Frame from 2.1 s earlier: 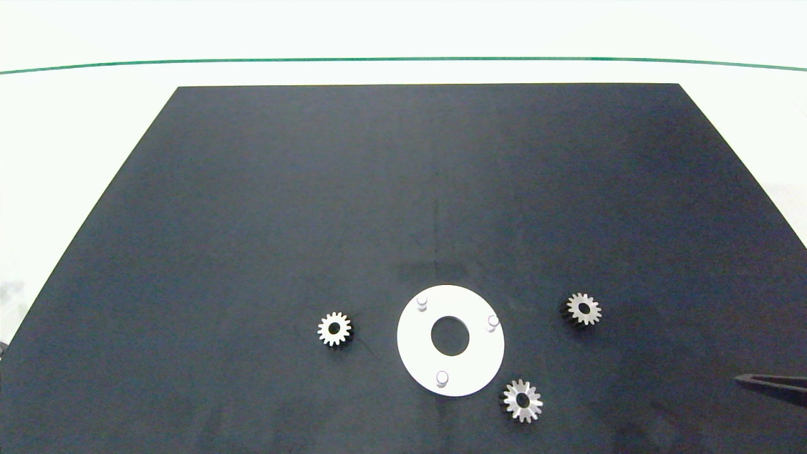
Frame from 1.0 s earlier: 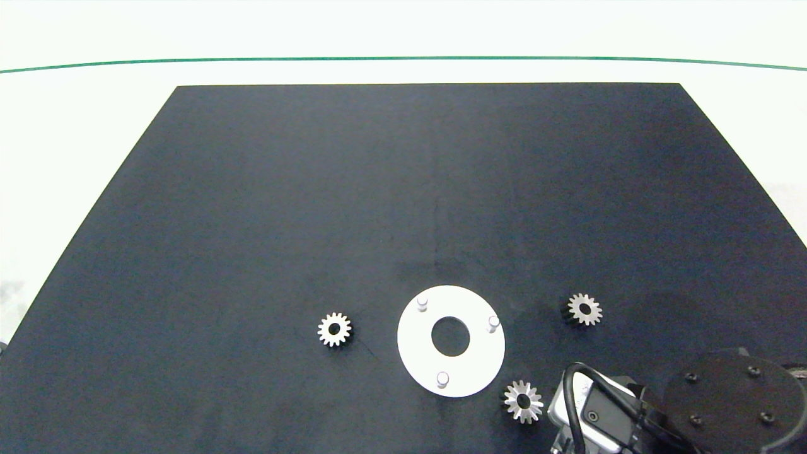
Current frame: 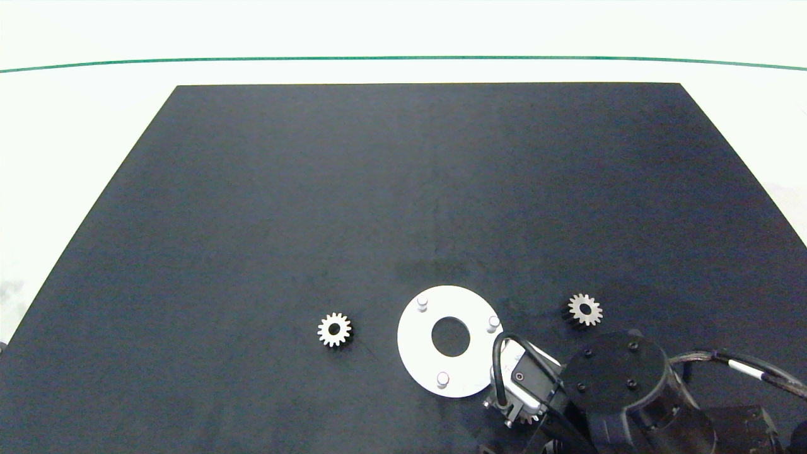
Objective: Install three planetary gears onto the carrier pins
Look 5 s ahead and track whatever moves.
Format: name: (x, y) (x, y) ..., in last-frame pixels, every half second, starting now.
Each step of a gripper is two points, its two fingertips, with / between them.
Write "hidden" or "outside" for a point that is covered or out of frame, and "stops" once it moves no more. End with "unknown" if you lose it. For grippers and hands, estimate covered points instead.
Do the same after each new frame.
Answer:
small silver gear: (523, 401) (523, 401) (523, 401) (523, 401) (523, 401) (523, 401) (525, 401) (531, 393) (523, 388) (502, 388) (481, 389)
robot's right gripper: (487, 442)/(533, 371) (494, 436)/(531, 378) (502, 422)/(533, 377) (507, 415)/(530, 381) (513, 408)/(529, 385) (517, 402)/(526, 390) (522, 399)/(525, 395) (527, 392)/(528, 392) (534, 371)/(534, 370) (494, 376)/(495, 376) (469, 372)/(469, 372)

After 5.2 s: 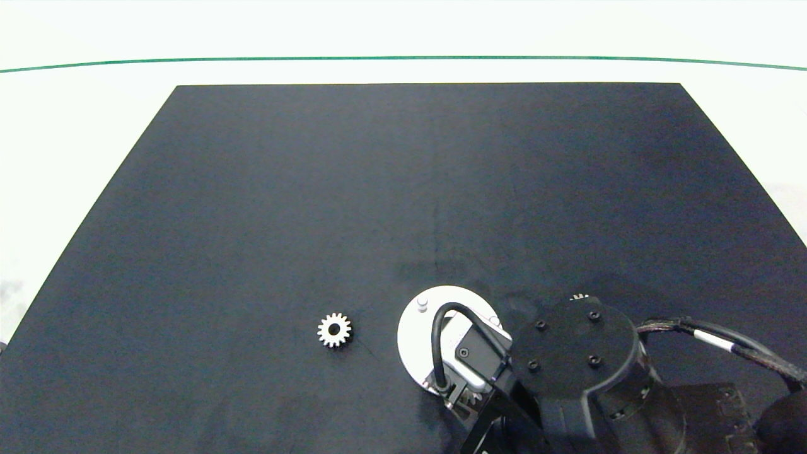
small silver gear: (473, 390) (459, 387) (449, 384) (445, 382) stops
robot's right gripper: (463, 376)/(464, 375) (451, 376)/(452, 376) (448, 379)/(448, 378) (447, 376)/(447, 375) (446, 374)/(447, 373) (418, 412)/(469, 339) (418, 411)/(470, 338) (544, 337)/(612, 274) (643, 343)/(718, 303) (607, 332)/(674, 296) (579, 335)/(640, 299)

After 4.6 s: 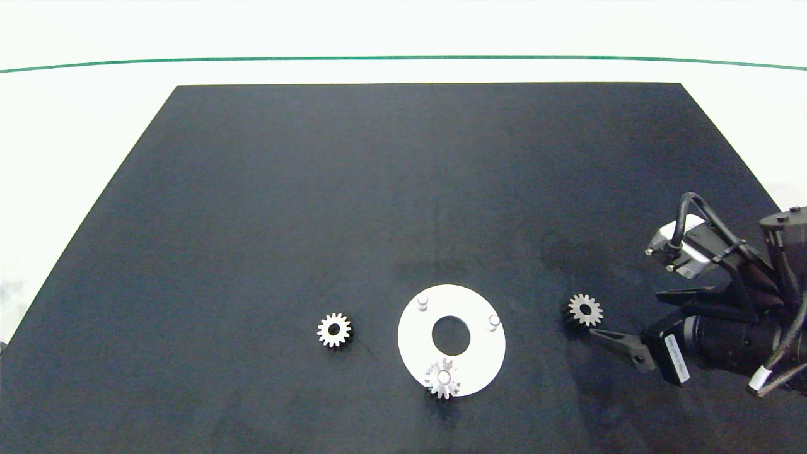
small silver gear: (585, 310) (585, 310) (585, 310) (585, 310) (583, 310) (582, 310) (581, 310) (581, 310) (582, 309) (565, 306) (532, 311)
robot's right gripper: (598, 329)/(663, 293) (574, 331)/(634, 296) (560, 329)/(615, 297) (561, 323)/(607, 297) (562, 318)/(599, 298) (563, 315)/(591, 299) (568, 312)/(586, 302) (573, 311)/(583, 305) (577, 309)/(579, 308) (567, 301)/(568, 299) (519, 306)/(521, 304)

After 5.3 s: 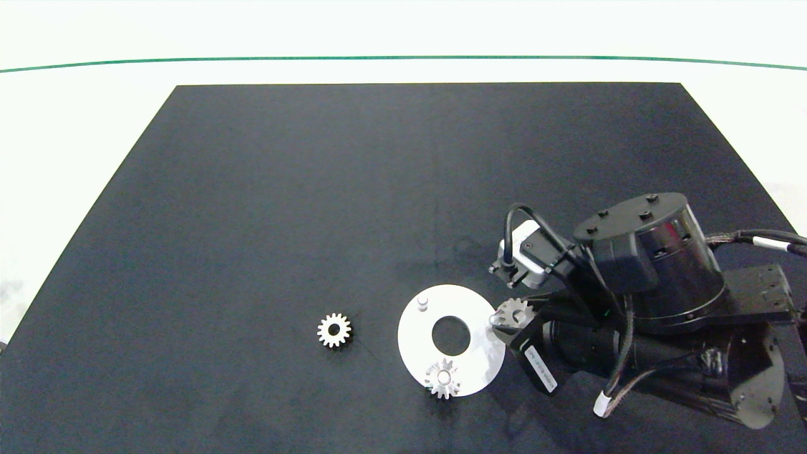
small silver gear: (513, 318) (503, 317) (500, 319) (496, 317) stops
robot's left gripper: outside outside outside outside outside outside outside outside (80, 371)/outside (205, 346)/(257, 427) (249, 329)/(295, 410)
robot's right gripper: (510, 313)/(512, 311) (499, 313)/(501, 311) (497, 315)/(499, 313) (494, 312)/(496, 310) (493, 314)/(495, 313) (467, 337)/(521, 290) (471, 332)/(527, 286) (649, 326)/(732, 272) outside outside outside

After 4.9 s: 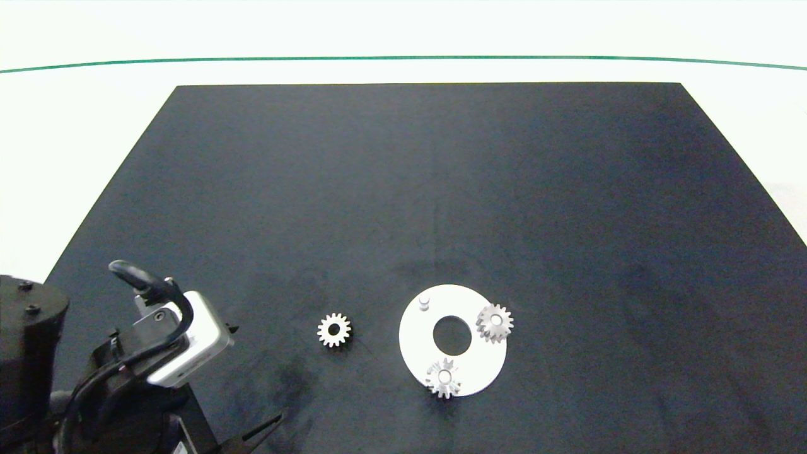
robot's left gripper: (238, 335)/(284, 419) (284, 313)/(329, 386) (305, 313)/(347, 381) (314, 313)/(353, 376) (320, 315)/(354, 366) (323, 317)/(350, 357) (327, 324)/(347, 355) (334, 326)/(348, 347) (337, 332)/(344, 344) (338, 337)/(340, 340) (345, 332)/(345, 332)

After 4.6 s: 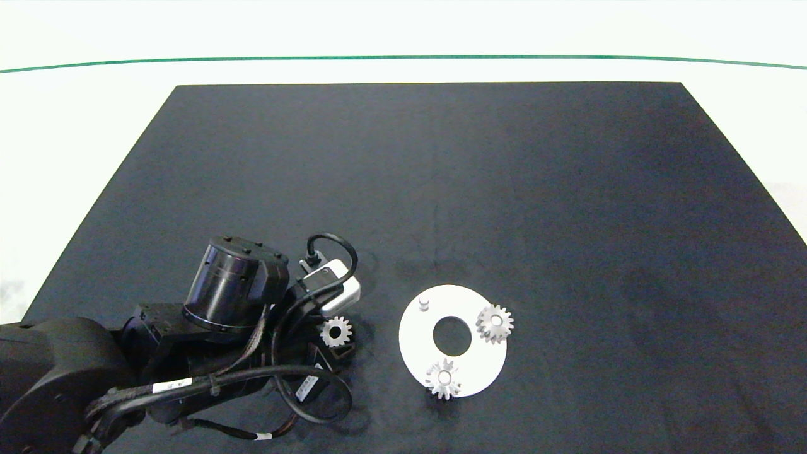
small silver gear: (335, 333) (347, 317) (371, 303) (402, 296) (420, 294) (426, 300) stops
robot's left gripper: (338, 338)/(340, 340) (349, 328)/(349, 328) (371, 304)/(371, 304) (408, 300)/(408, 300) (425, 300)/(425, 300) (431, 304)/(431, 305) (429, 301)/(430, 302) (429, 303)/(430, 304) (427, 297)/(427, 298) (408, 270)/(450, 333) (404, 265)/(447, 329)

